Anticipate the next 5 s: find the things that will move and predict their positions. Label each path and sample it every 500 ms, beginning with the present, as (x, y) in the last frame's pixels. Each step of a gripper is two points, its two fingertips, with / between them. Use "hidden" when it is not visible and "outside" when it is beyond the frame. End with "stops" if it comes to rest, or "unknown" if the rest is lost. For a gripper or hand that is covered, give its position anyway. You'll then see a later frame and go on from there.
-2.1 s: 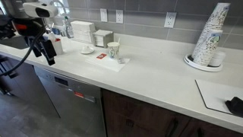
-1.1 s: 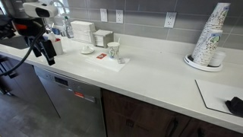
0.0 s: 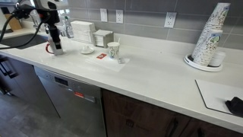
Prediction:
gripper: (60, 49)/(57, 43) (74, 49)/(74, 44) (77, 46)/(79, 40) (77, 45)/(79, 40) (81, 47)/(84, 42) (85, 50)/(89, 45) (87, 51)/(90, 46) (88, 52)/(91, 47) (88, 52)/(91, 47) (89, 52)/(91, 49) (89, 52)/(90, 50)

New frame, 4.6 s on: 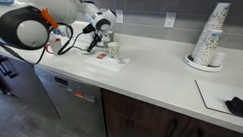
small white cup: (86, 49) (85, 49) (85, 47) (84, 45) (83, 43) (81, 43) (80, 43) (79, 41) (78, 39) (80, 40) (80, 40)
gripper: (89, 52)/(91, 49) (90, 51)/(90, 51) (90, 50)/(91, 50) (91, 47)/(91, 46) (89, 44)/(89, 43) (89, 44)/(89, 43) (87, 44)/(86, 43) (84, 40)/(84, 39) (84, 37)/(83, 36) stops

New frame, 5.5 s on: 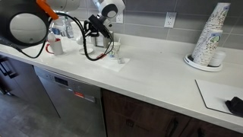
small white cup: (80, 40) (84, 42) (87, 42) (85, 41) (80, 38) (75, 37) (75, 37) (77, 38) (78, 38) (79, 38) hidden
gripper: (85, 38)/(84, 37) (90, 39)/(88, 38) (92, 40)/(91, 39) (89, 37)/(88, 37) (84, 35)/(83, 34) (79, 34)/(78, 33) (79, 35)/(77, 35) (79, 36)/(77, 35) (80, 35)/(78, 35) (82, 35)/(81, 35) (82, 36)/(80, 36)

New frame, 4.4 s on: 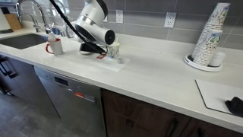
gripper: (82, 35)/(80, 35) (82, 36)/(80, 36) (82, 36)/(80, 36) (81, 40)/(80, 40) (83, 42)/(82, 42) (84, 44)/(82, 44) (85, 45)/(83, 45) (85, 46)/(84, 46) (85, 45)/(84, 46) (86, 46)/(82, 46) (87, 46)/(81, 46)

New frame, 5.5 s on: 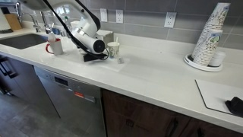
gripper: (89, 45)/(80, 46) (89, 42)/(78, 44) (87, 37)/(76, 38) (85, 32)/(73, 33) (87, 32)/(74, 32) (90, 38)/(78, 37) (85, 34)/(72, 32) (87, 35)/(74, 34) (84, 28)/(73, 31) (76, 26)/(69, 30) (78, 28)/(73, 32)

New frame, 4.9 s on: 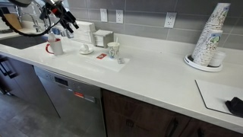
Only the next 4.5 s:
gripper: (78, 28)/(73, 32) (78, 29)/(72, 32) (78, 33)/(75, 34) (78, 37)/(77, 36) (77, 38)/(77, 37) (76, 41)/(78, 40) (76, 44)/(78, 42) (77, 46)/(80, 44) (79, 48)/(82, 45) (81, 48)/(83, 46)

